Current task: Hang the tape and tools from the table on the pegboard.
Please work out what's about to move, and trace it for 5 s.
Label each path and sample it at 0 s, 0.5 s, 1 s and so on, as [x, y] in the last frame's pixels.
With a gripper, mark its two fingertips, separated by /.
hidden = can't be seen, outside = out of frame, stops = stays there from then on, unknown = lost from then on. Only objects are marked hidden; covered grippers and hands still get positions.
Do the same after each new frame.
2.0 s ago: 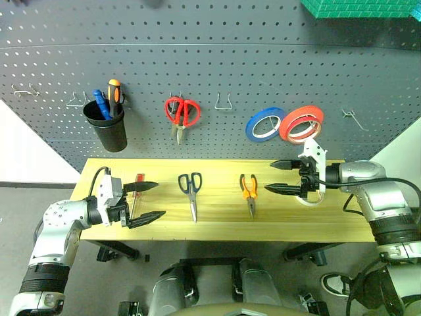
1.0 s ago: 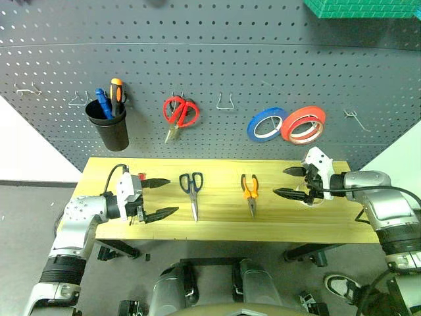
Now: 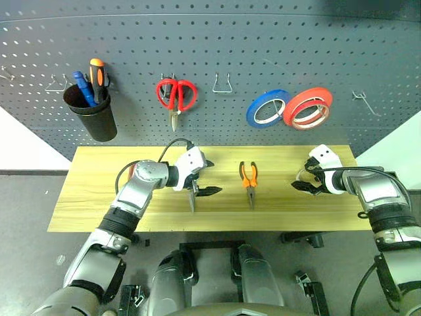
white tape roll: [310, 180] [309, 174] [308, 173] [312, 174] [335, 137] [356, 106] [341, 101] [325, 98] [312, 99] [320, 104] [336, 109]
orange-handled pliers: [249, 182] [247, 175] [247, 174] [246, 174] [243, 177] [233, 180] [226, 182] [226, 183] [227, 183] [235, 184] [243, 185]
blue-handled scissors: [190, 182] [187, 176] [186, 176] [185, 176] [183, 181] [174, 188] [166, 191] [167, 192] [168, 192] [176, 190] [184, 187]
red-handled screwdriver: [130, 186] [125, 182] [124, 182] [123, 182] [121, 190] hidden hidden hidden hidden [120, 201] [126, 196]
left gripper: [214, 165]/[222, 189] [224, 162]/[233, 186] [220, 165]/[230, 189] [214, 167]/[222, 194] [207, 148]/[216, 180] [205, 133]/[214, 164] [207, 121]/[218, 151] [207, 117]/[221, 146] [207, 117]/[221, 145] [197, 131]/[212, 157] [182, 158]/[197, 179]
right gripper: [305, 168]/[291, 184] [297, 165]/[288, 181] [293, 166]/[291, 174] [306, 174]/[302, 184] [326, 145]/[321, 150] [341, 115]/[337, 120] [327, 109]/[323, 114] [314, 105]/[305, 111] [310, 105]/[291, 115] [299, 132]/[281, 147] [276, 159]/[263, 167]

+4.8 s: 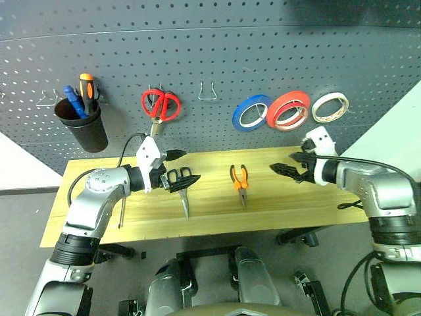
white tape roll: [330, 107] [345, 111] [359, 97] [368, 89] [368, 88] [367, 92] [363, 97] [365, 99] [368, 99] [367, 99] [371, 101]
orange-handled pliers: [240, 184] [247, 185] [249, 176] [249, 172] [245, 172] [244, 174] [244, 176] [245, 176] [247, 176] [248, 174] [247, 172]
blue-handled scissors: [182, 188] [188, 186] [187, 177] [186, 172] [185, 172] [185, 174] [186, 176] [187, 176] stops
red-handled screwdriver: [124, 198] [130, 192] [126, 184] [123, 179] [123, 179] [122, 182] [123, 183] [125, 182] [127, 180] stops
left gripper: [187, 153]/[201, 176] [175, 165]/[191, 184] [180, 167]/[196, 187] [183, 169]/[198, 189] [182, 168]/[197, 188] [173, 161]/[188, 182] [167, 159]/[182, 179] [167, 162]/[181, 182] [168, 165]/[182, 187] [168, 168]/[183, 190] [168, 167]/[181, 190]
right gripper: [289, 155]/[269, 166] [258, 165]/[253, 168] [249, 164]/[245, 168] [242, 164]/[238, 169] [240, 166]/[236, 170] [249, 156]/[244, 161] [247, 159]/[239, 164] [248, 164]/[237, 171] [250, 167]/[238, 178] [250, 170]/[242, 178] [248, 172]/[241, 177]

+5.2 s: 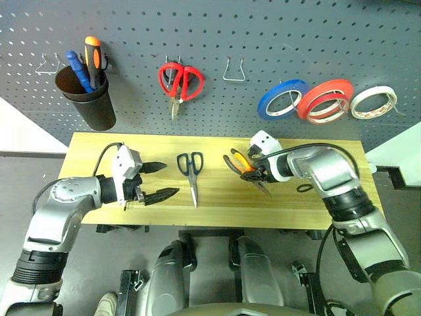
white tape roll: [374, 102] [358, 111] [339, 116] [331, 118] [331, 121] [333, 122] [334, 124] [336, 124] [348, 129] [364, 120] [385, 102]
orange-handled pliers: [246, 171] [234, 109] [226, 66] [215, 56] [210, 54] [216, 74] [222, 95] [225, 96] [236, 97] [244, 82] [253, 56]
blue-handled scissors: [191, 176] [191, 181] [186, 188] [184, 191] [184, 192] [186, 192] [187, 192] [187, 192] [195, 192] [197, 182] [196, 170]
red-handled screwdriver: [130, 179] [132, 186] [129, 194] [127, 198] [128, 198] [130, 198] [132, 197] [133, 196] [139, 193] [141, 182] [136, 171]
left gripper: [167, 165]/[180, 189] [156, 130]/[170, 157] [147, 102]/[164, 130] [142, 98]/[161, 123] [142, 105]/[161, 130] [140, 109]/[159, 133] [137, 113]/[158, 136] [135, 136]/[157, 154] [151, 161]/[174, 169] [157, 172]/[190, 179] [179, 172]/[209, 175]
right gripper: [247, 172]/[240, 176] [242, 109]/[226, 122] [234, 71]/[216, 78] [222, 60]/[205, 66] [215, 56]/[199, 60] [221, 59]/[201, 65] [227, 61]/[204, 70] [243, 94]/[227, 110] [239, 155]/[234, 176] [247, 161]/[243, 182] [259, 157]/[257, 178]

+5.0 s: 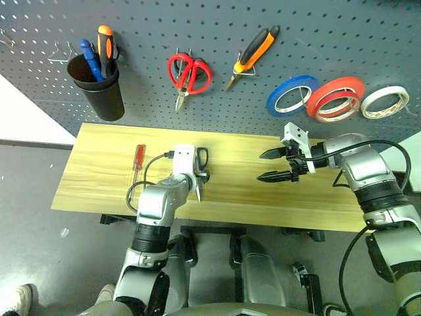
white tape roll: [385, 102] [377, 92] [377, 92] [378, 91] [378, 94] [366, 103] hidden hidden hidden hidden [349, 113]
orange-handled pliers: [253, 56] [240, 49] [239, 49] [238, 48] [241, 51] [238, 66] [234, 78] [232, 80] stops
blue-handled scissors: [196, 170] [188, 169] [186, 169] [185, 171] [173, 171] [178, 166] [178, 117] [174, 116] [176, 113] [178, 109] [178, 108]
red-handled screwdriver: [136, 171] [128, 171] [128, 172] [126, 172] [128, 173] [132, 180] [132, 186] [132, 187] hidden hidden [134, 186]
left gripper: [179, 172]/[209, 175] [178, 175]/[205, 176] [183, 176]/[189, 176] [182, 178]/[187, 178] [169, 179]/[173, 181] [173, 176]/[177, 182] [172, 132]/[178, 138] [168, 130]/[173, 135] [168, 125]/[177, 129] [168, 120]/[182, 123] [155, 128]/[182, 134]
right gripper: [259, 157]/[257, 178] [265, 161]/[262, 183] [267, 157]/[262, 180] [262, 153]/[259, 176] [258, 138]/[258, 166] [264, 125]/[266, 161] [268, 108]/[268, 143] [268, 107]/[268, 140] [268, 105]/[266, 138] [269, 103]/[264, 136] [265, 108]/[262, 141]

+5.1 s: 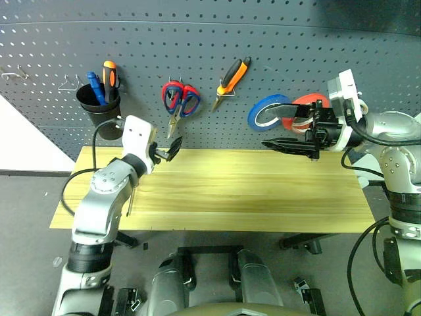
white tape roll: [349, 113] [358, 118] [373, 109] [388, 96] [386, 99] [383, 103] [380, 107] hidden hidden hidden hidden
orange-handled pliers: [232, 82] [241, 82] [248, 67] [255, 48] [253, 52] [253, 57] [251, 65] [244, 79] [240, 83] stops
blue-handled scissors: [178, 108] [188, 108] [189, 93] [188, 77] [188, 80] [190, 85] [191, 91] [190, 102] [187, 106] stops
red-handled screwdriver: [134, 186] [139, 184] [139, 176] [136, 167] [133, 167] [130, 167] [129, 158] [130, 100] [111, 29] [103, 46] [104, 87]
left gripper: [151, 130]/[182, 137] [113, 167]/[145, 171] [114, 165]/[143, 167] [120, 160]/[146, 161] [123, 159]/[143, 160] [127, 159]/[139, 161] [132, 150]/[137, 153] [133, 95]/[139, 98] [114, 17]/[121, 21] [101, 29]/[113, 34] [87, 48]/[115, 58]
right gripper: [264, 110]/[261, 142] [232, 148]/[230, 176] [237, 151]/[232, 175] [246, 154]/[238, 174] [247, 147]/[240, 168] [248, 136]/[242, 159] [251, 122]/[247, 147] [261, 96]/[259, 124] [259, 91]/[255, 118] [261, 93]/[255, 120] [262, 94]/[257, 122]

